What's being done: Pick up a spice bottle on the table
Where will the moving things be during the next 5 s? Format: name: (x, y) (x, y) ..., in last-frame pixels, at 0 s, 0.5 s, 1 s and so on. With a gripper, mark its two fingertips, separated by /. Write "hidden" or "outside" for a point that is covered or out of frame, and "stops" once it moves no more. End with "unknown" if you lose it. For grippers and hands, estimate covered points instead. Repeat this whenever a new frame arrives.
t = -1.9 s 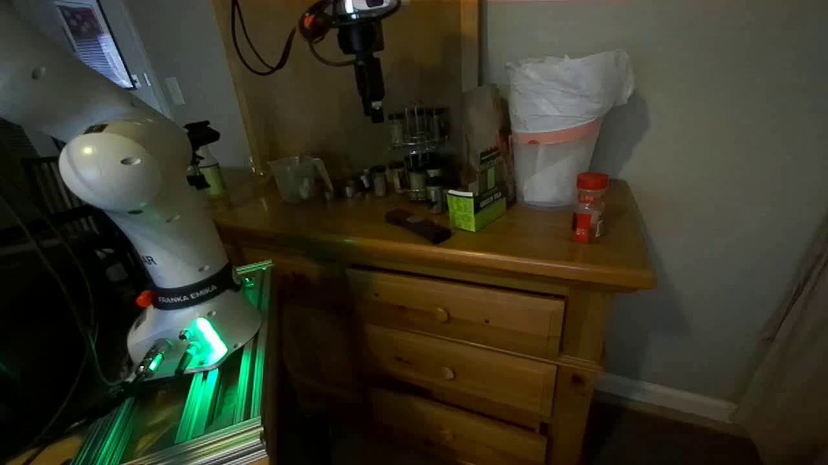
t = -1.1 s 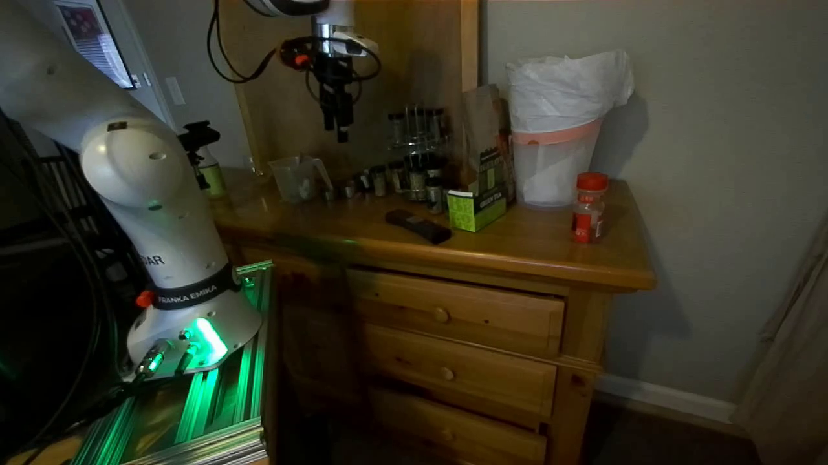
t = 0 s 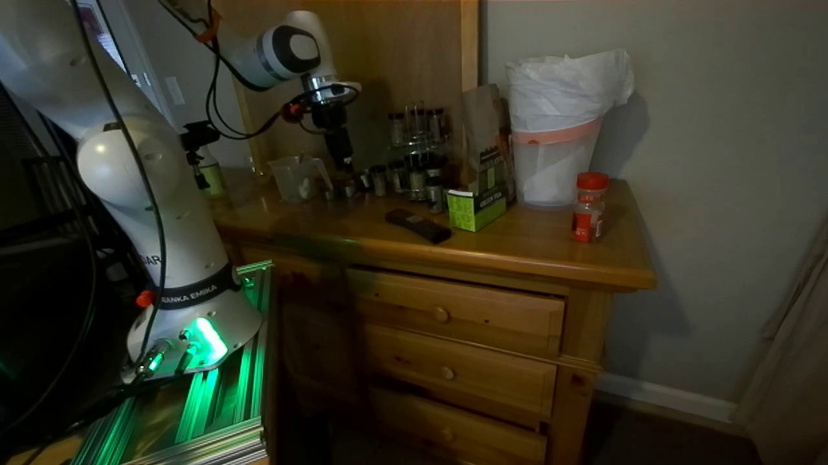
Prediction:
gripper: (350, 173)/(342, 170) (353, 178)/(345, 169) (360, 195)/(353, 182) (360, 197)/(355, 188) (359, 196)/(354, 189) (365, 199)/(359, 193) (359, 193)/(357, 191) (353, 166)/(352, 165) (347, 161)/(347, 161) (339, 172)/(338, 172) (343, 175)/(334, 170)

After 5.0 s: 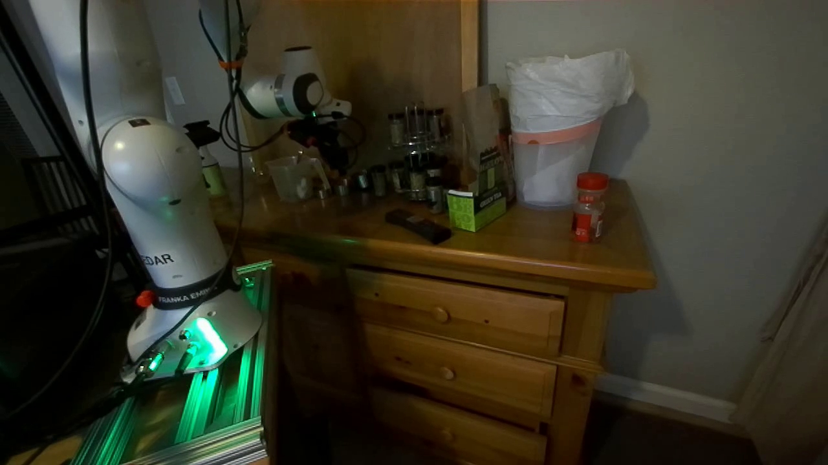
gripper: (343, 175)/(334, 170) (346, 177)/(330, 168) (344, 182)/(327, 172) (350, 182)/(333, 172) (352, 183)/(335, 173) (353, 182)/(335, 174) (355, 182)/(336, 175) (357, 180)/(338, 175) (359, 189)/(340, 184) (354, 184)/(336, 178) (327, 162)/(309, 154)

